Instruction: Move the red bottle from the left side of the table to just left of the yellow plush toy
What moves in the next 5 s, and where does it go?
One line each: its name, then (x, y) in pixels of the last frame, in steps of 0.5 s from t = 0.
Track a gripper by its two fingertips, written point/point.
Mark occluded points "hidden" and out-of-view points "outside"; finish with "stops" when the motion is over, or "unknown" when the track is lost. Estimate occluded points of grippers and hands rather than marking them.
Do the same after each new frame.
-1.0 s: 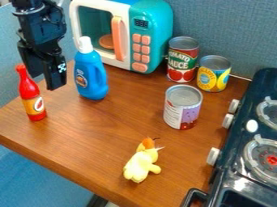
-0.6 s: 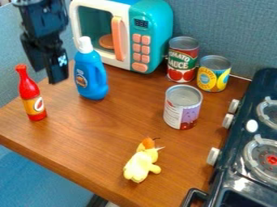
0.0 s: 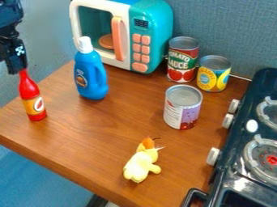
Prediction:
red sauce bottle: (32, 93) (31, 93) (30, 93) (28, 93) (35, 80) (71, 64) (101, 91) (104, 104) (108, 118) (110, 120) (111, 120)
black robot gripper: (18, 71)/(0, 60) (22, 70)/(3, 61) (23, 74)/(8, 67) (25, 77)/(13, 73) (35, 66)/(26, 64) (70, 50)/(60, 47) (100, 77)/(91, 73) (106, 92)/(96, 88) (111, 107)/(102, 102) (110, 101)/(95, 91) (96, 76)/(74, 62)

